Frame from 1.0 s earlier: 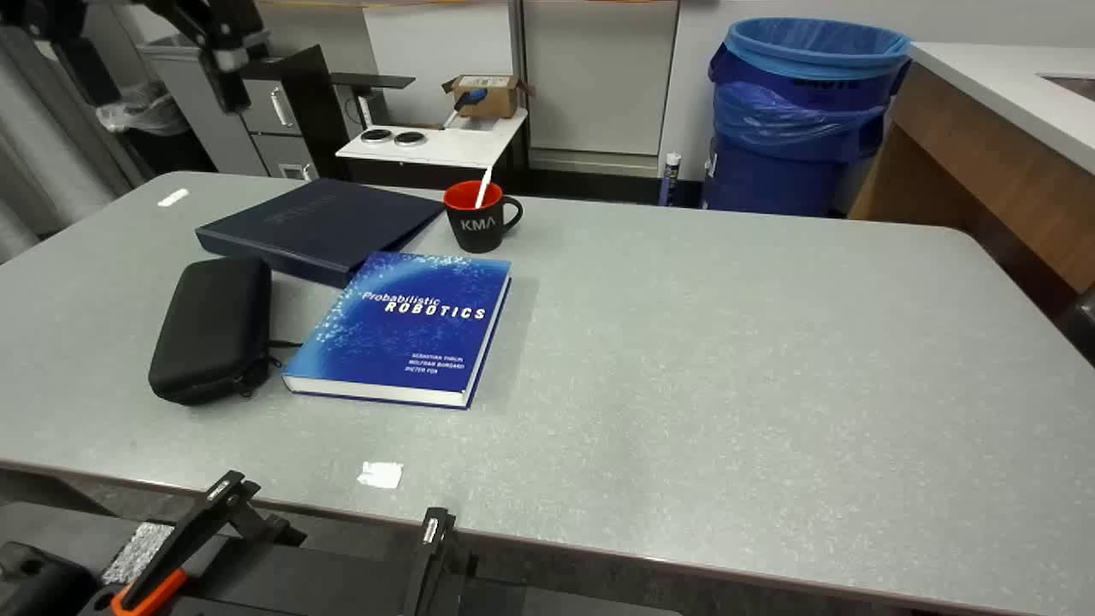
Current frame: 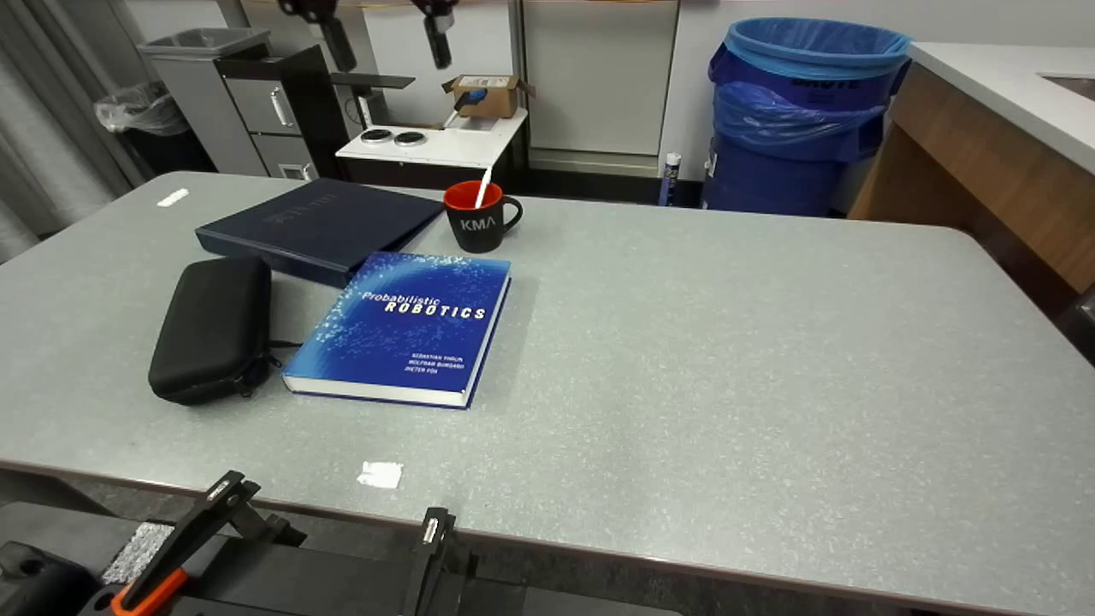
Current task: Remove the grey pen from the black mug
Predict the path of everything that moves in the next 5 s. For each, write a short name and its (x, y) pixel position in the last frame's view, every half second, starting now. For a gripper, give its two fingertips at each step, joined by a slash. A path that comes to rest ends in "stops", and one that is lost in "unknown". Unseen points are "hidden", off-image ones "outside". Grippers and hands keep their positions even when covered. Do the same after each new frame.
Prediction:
light grey pen: (479, 204) (479, 204) (479, 204) (479, 204) (479, 204) (479, 204) (479, 204) (473, 204) (471, 181) (508, 129) (544, 200)
black two-finger gripper: (347, 70)/(443, 67) (404, 81)/(486, 81) (414, 94)/(491, 94) (433, 121)/(498, 123) (451, 147)/(505, 153) (459, 162)/(508, 167) (465, 176)/(498, 178) (472, 175)/(485, 176) (471, 146)/(484, 148) (507, 91)/(520, 91) (542, 165)/(556, 165)

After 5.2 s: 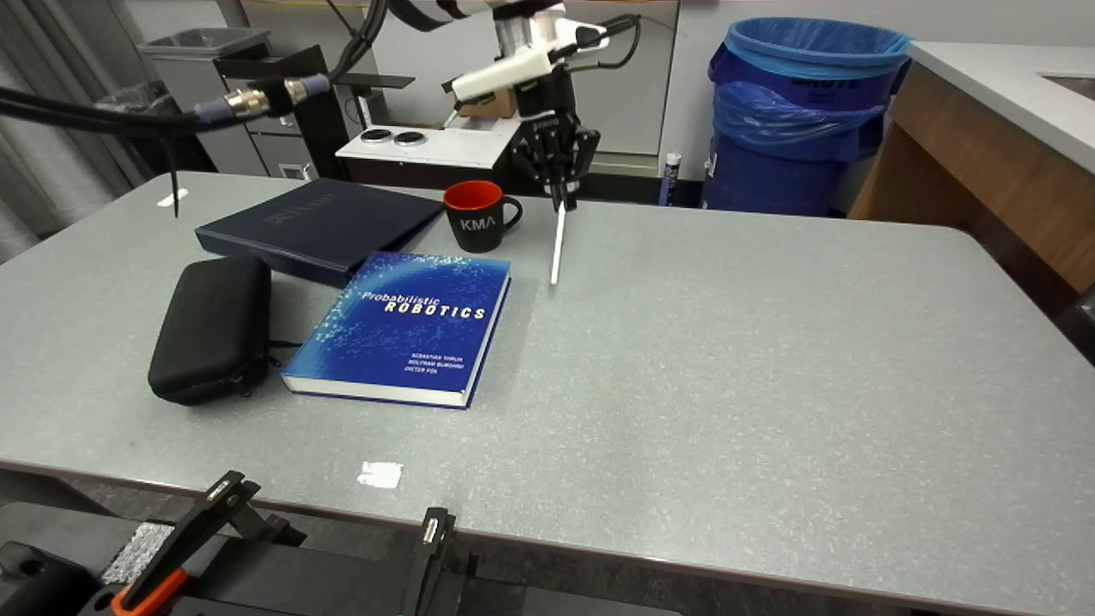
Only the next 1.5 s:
light grey pen: (558, 241) (569, 253) (581, 266) (590, 275)
black two-finger gripper: (556, 209)/(570, 209) (554, 202)/(580, 201) (551, 195)/(589, 194) (549, 190)/(597, 188)

